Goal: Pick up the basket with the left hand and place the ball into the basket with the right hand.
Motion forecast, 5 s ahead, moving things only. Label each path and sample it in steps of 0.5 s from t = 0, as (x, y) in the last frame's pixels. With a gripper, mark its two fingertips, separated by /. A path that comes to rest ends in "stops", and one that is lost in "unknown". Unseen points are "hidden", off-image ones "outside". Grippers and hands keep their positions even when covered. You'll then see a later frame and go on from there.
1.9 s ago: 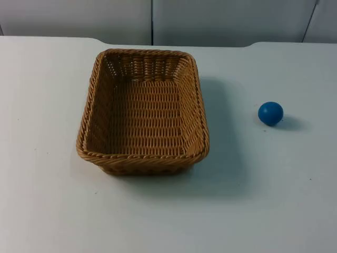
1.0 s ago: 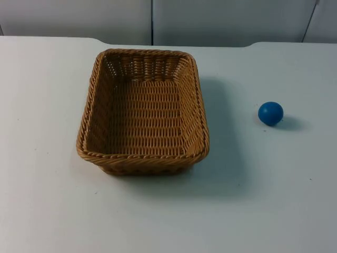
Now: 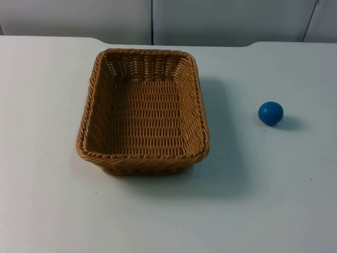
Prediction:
brown wicker basket: (144, 111) (144, 111) (144, 111) (144, 111) (144, 111) (146, 111) (147, 105) (143, 78) (145, 76) (148, 73) (144, 57)
robot's left gripper: outside (86, 12)/(133, 8) (76, 79)/(120, 78) (85, 97)/(128, 97) (83, 100)/(126, 100) (93, 116)/(129, 117) (100, 119)/(109, 118) (97, 68)/(104, 67) (102, 64)/(109, 64) (103, 62)/(110, 62) (106, 52)/(113, 50)

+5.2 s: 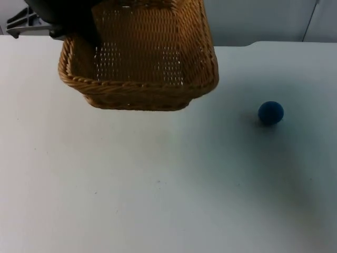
brown wicker basket: (138, 44) (129, 43) (127, 47) (126, 49) (126, 50) (127, 51) (128, 51) (130, 51) stops
blue ball: (271, 113) (271, 113) (271, 113) (271, 113) (267, 114) (273, 91) (278, 71) hidden hidden (173, 18) (160, 17)
robot's left gripper: (95, 45)/(102, 43) (83, 44)/(89, 41) (83, 48)/(90, 45) (83, 50)/(90, 48) (84, 52)/(90, 50) (84, 53)/(90, 50) (87, 52)/(94, 50) (88, 52)/(95, 50) stops
robot's right gripper: outside (270, 64)/(314, 62) (251, 97)/(292, 95) (244, 107)/(284, 105) (247, 117)/(278, 115) (256, 115)/(277, 115) (274, 27)/(299, 28) outside outside (158, 14)/(181, 9) (143, 18)/(166, 13)

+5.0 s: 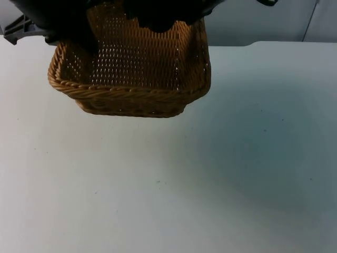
brown wicker basket: (131, 50) (131, 51) (131, 52) (131, 53) (132, 53) (132, 53) (132, 53) (132, 53) (132, 53) (132, 54) (137, 62)
blue ball: (160, 17) (158, 40) (169, 64) (156, 75) (142, 86) (154, 90) (163, 90) (157, 90) (155, 90) (155, 90) (160, 100)
robot's right gripper: (143, 18)/(166, 13) (130, 21)/(174, 7) (130, 15)/outside (140, 22)/(185, 5) (146, 21)/(192, 4) outside outside outside outside outside outside

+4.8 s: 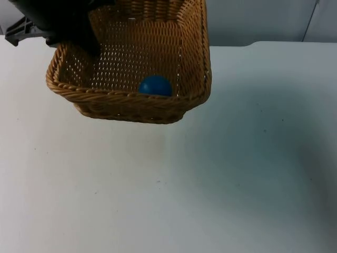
brown wicker basket: (132, 54) (144, 73) (149, 100) (147, 105) (145, 108) stops
blue ball: (155, 91) (167, 114) (177, 142) (172, 145) (154, 145) (134, 143) (124, 142) (125, 143) (129, 143) stops
robot's left gripper: (92, 54)/(99, 51) (105, 72)/(111, 70) (112, 103)/(118, 102) (106, 106)/(119, 102) (82, 105)/(125, 98) (15, 12)/(69, 19) outside outside outside stops

